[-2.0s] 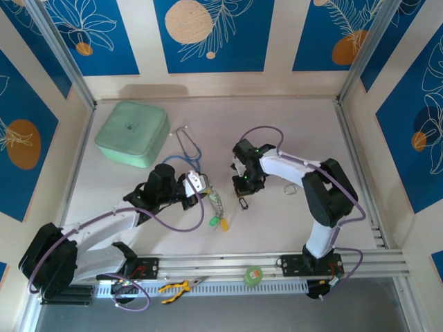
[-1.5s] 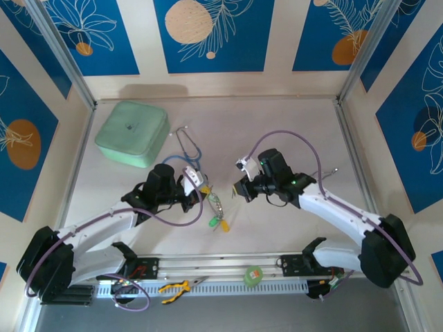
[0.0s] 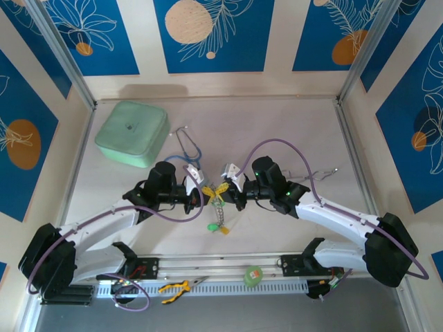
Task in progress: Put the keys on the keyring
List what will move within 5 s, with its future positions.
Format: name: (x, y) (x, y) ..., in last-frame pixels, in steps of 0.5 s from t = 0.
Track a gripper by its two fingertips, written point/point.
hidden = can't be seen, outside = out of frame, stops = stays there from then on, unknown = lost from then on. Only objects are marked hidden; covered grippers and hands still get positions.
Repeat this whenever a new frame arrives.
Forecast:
large metal keyring with tags: (217, 208) (216, 206) (214, 204) (214, 201) (214, 199) stops
key with black tag: (219, 197) (218, 194) (216, 191) (215, 188) (214, 184) stops
robot's left gripper: (215, 196)/(215, 196) (214, 195)/(214, 195) (211, 189)/(211, 189) (210, 185)/(210, 185) (209, 180)/(209, 180) (208, 179)/(208, 179) (210, 180)/(210, 180) (214, 181)/(214, 181) stops
robot's right gripper: (217, 192)/(217, 191) (216, 189)/(216, 189) (216, 185)/(216, 185) (215, 181)/(215, 181) (215, 177)/(216, 177) (215, 176)/(219, 175) (226, 174)/(230, 170) (225, 189)/(227, 179) (222, 191)/(223, 183) (221, 185)/(222, 184) (220, 187)/(220, 187)

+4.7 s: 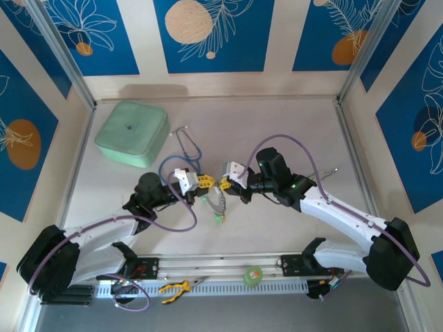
key with black tag: (217, 185) (216, 184) (217, 186) (219, 188) (222, 189) (224, 189) (222, 196) (218, 190) stops
robot's left gripper: (214, 181)/(214, 181) (214, 181)/(214, 181) (217, 186)/(217, 186) (219, 188)/(219, 188) (220, 190)/(220, 190) (217, 184)/(218, 188) (217, 189)/(218, 190) (217, 190)/(217, 190) (217, 186)/(217, 186) stops
robot's right gripper: (221, 186)/(221, 185) (221, 188)/(221, 187) (228, 186)/(229, 177) (224, 190)/(224, 183) (222, 190)/(222, 190) (224, 189)/(224, 189) (221, 190)/(221, 190) (225, 188)/(226, 177) (224, 195)/(225, 187) (223, 193)/(223, 192) (229, 190)/(230, 182)

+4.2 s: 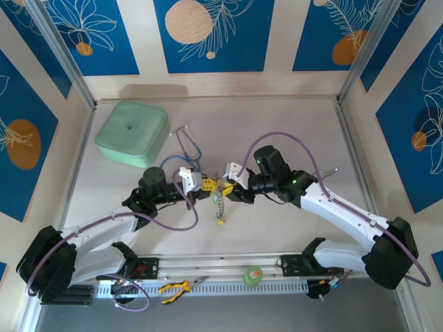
robot's right gripper: (224, 193)/(224, 188) (221, 193)/(221, 192) (230, 187)/(231, 180) (224, 189)/(224, 183) (224, 188)/(224, 188) (226, 188)/(226, 188) (221, 189)/(221, 189) (224, 188)/(224, 181) (223, 187)/(223, 180) stops

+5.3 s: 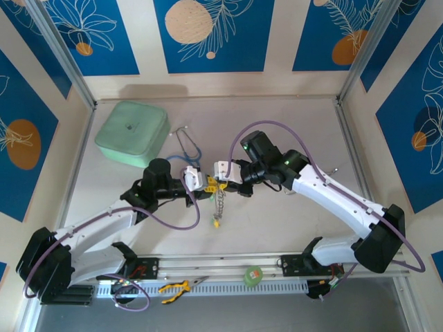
large metal keyring with tags: (219, 201) (218, 198) (222, 197) (219, 196) (211, 196) (218, 200) (228, 202) (229, 201) (225, 201) (220, 201) (221, 201)
robot's right gripper: (222, 186)/(221, 186) (227, 190)/(228, 179) (226, 192)/(228, 181) (226, 186)/(226, 185) (223, 190)/(224, 183) (227, 184)/(228, 176) (223, 185)/(223, 183) (225, 185)/(225, 185) (221, 186)/(221, 186) (221, 189)/(221, 180) (224, 186)/(225, 178)

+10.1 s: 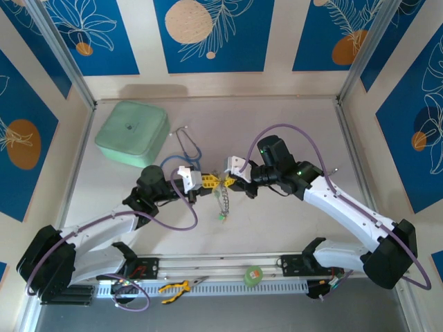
large metal keyring with tags: (222, 197) (221, 197) (225, 196) (225, 198) (226, 201) (227, 201) (228, 204) (224, 199) (223, 200) (222, 200) (215, 203)
robot's right gripper: (225, 183)/(225, 183) (226, 185)/(226, 184) (232, 184)/(233, 176) (227, 186)/(228, 179) (224, 185)/(224, 181) (224, 184)/(224, 183) (224, 185)/(224, 185) (230, 189)/(231, 179) (229, 194)/(229, 183) (227, 188)/(227, 187) (224, 192)/(224, 191)

